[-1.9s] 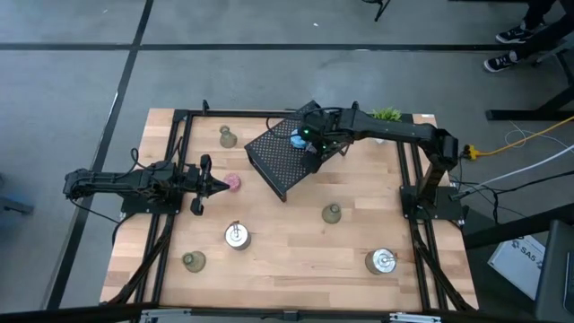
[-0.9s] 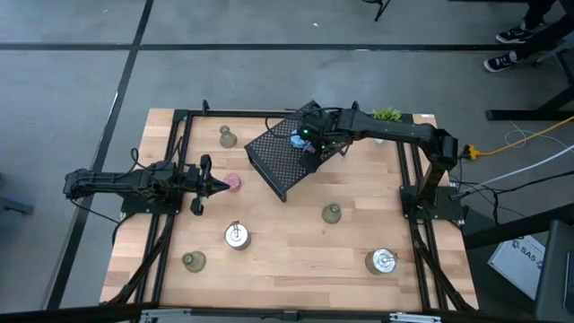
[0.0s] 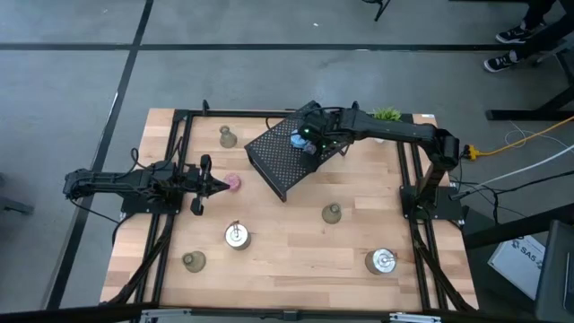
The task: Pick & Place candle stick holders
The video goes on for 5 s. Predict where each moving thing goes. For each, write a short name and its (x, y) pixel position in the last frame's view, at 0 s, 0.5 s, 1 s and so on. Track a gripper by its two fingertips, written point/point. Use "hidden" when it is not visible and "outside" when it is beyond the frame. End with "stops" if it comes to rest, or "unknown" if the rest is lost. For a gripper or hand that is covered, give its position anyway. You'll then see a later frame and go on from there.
robot's right gripper: (306, 159)/(319, 141) (311, 159)/(323, 139) (318, 178)/(326, 156) (331, 202)/(334, 179) (337, 216)/(337, 192) (335, 222)/(332, 199) (334, 220)/(331, 197) (331, 215)/(330, 193) (331, 216)/(330, 197) stops

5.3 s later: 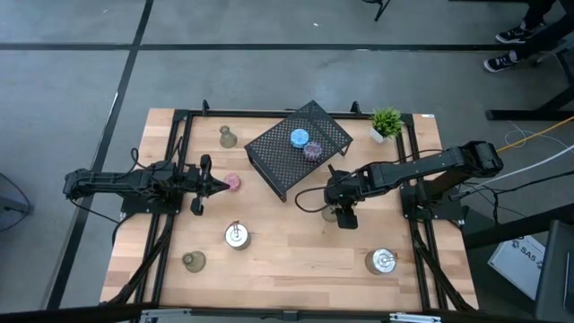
green glass candlestick holder: (331, 212) (331, 211) (331, 204) (331, 188) (336, 164) (338, 142) (333, 131) (328, 127) stops
robot's right gripper: (332, 212)/(331, 201) (332, 212)/(331, 202) (330, 206)/(330, 195) (330, 188)/(332, 177) (334, 158)/(338, 148) (337, 134)/(344, 127) (328, 124)/(335, 117) (324, 117)/(331, 111) stops

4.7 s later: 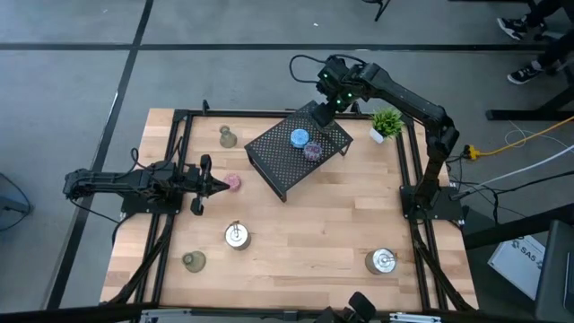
robot's right gripper: (322, 114)/(330, 108) (321, 117)/(328, 110) (321, 117)/(329, 111) (322, 117)/(329, 111) (321, 118)/(328, 111) (323, 118)/(330, 111) (328, 123)/(334, 116) (332, 126)/(339, 119) (333, 128)/(340, 121) stops

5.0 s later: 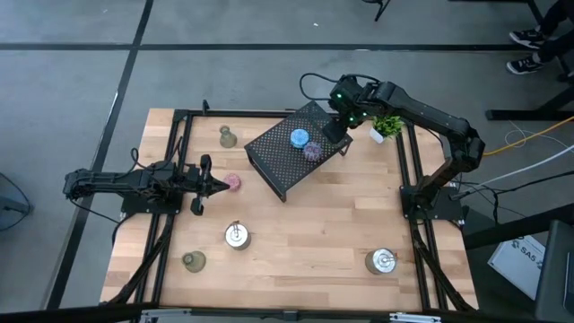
robot's right gripper: (332, 130)/(340, 124) (330, 129)/(338, 123) (330, 131)/(339, 123) (329, 130)/(342, 118) (344, 140)/(357, 125) (350, 163)/(359, 145) (359, 191)/(364, 172) (364, 211)/(363, 187) (377, 238)/(367, 213) (387, 264)/(371, 240) (387, 278)/(370, 253)

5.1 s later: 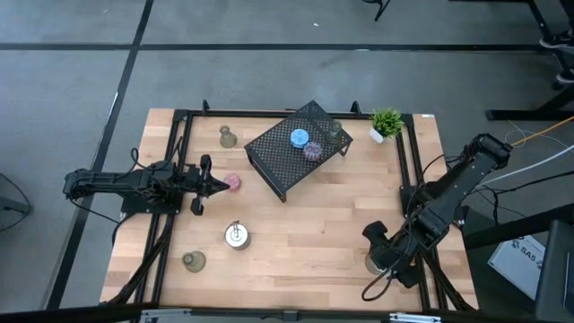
glass candle jar with silver lid: (380, 261) (380, 261) (380, 261) (380, 260) (379, 259) (379, 260) (378, 260) (375, 256) (355, 236) (330, 208) (309, 187)
robot's right gripper: (387, 277)/(371, 253) (389, 278)/(373, 254) (389, 274)/(373, 251) (389, 274)/(373, 251) (390, 271)/(374, 249) (388, 272)/(372, 249) (386, 272)/(371, 250) (381, 267)/(368, 246) (357, 246)/(350, 223) (331, 216)/(328, 192) (306, 197)/(307, 175)

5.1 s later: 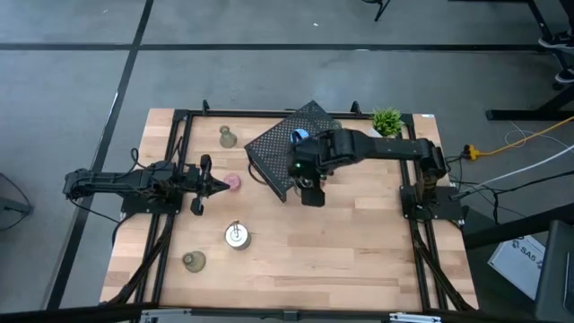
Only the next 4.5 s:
glass candle jar with silver lid: (305, 183) (294, 168) (289, 160) stops
robot's right gripper: (303, 192)/(305, 169) (290, 173)/(294, 152) (284, 166)/(290, 146) (283, 166)/(289, 146) (280, 166)/(287, 144) (279, 161)/(287, 139) (270, 155)/(278, 132) (266, 147)/(271, 132) (277, 148)/(279, 140) (300, 158)/(301, 153)

